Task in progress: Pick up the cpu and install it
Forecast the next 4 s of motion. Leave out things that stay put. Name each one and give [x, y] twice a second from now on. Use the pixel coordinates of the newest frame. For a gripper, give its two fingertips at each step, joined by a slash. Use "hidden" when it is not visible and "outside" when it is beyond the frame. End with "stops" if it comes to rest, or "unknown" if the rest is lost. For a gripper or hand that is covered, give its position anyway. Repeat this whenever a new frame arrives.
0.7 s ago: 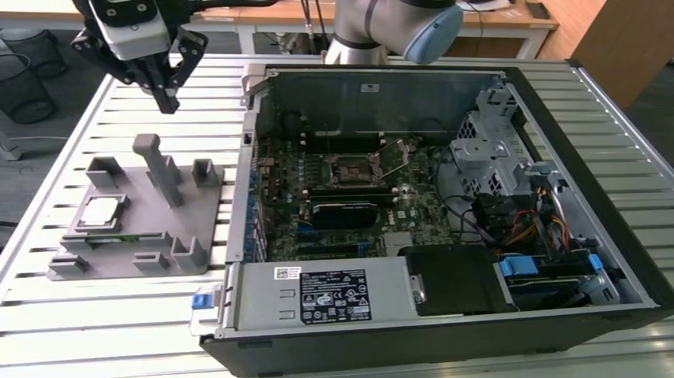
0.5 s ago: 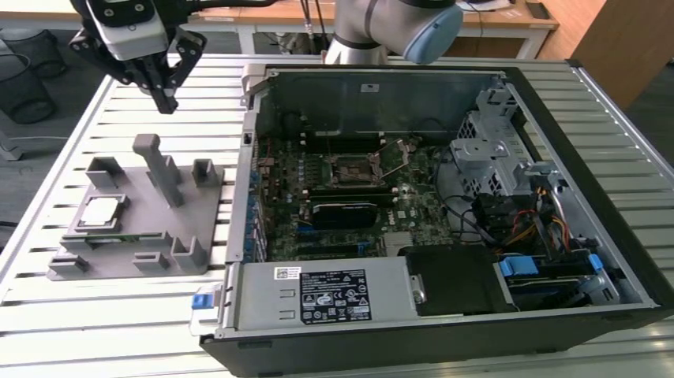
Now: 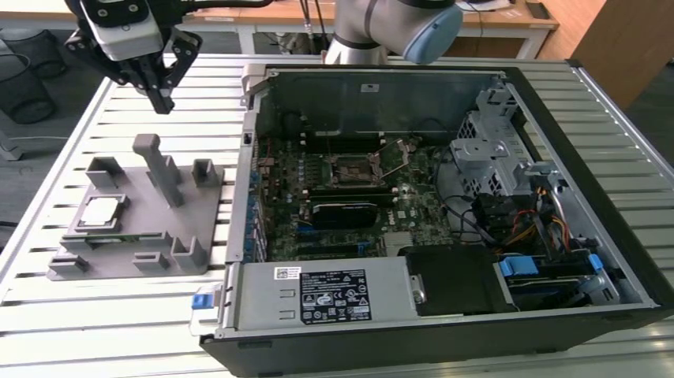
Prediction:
gripper: [168, 118]/[168, 118] [165, 118]/[164, 118] [161, 119]/[161, 119] [158, 119]/[157, 119] [154, 119]/[154, 119] [150, 119]/[149, 119] [144, 120]/[144, 120] [138, 120]/[137, 120] [129, 121]/[128, 121]

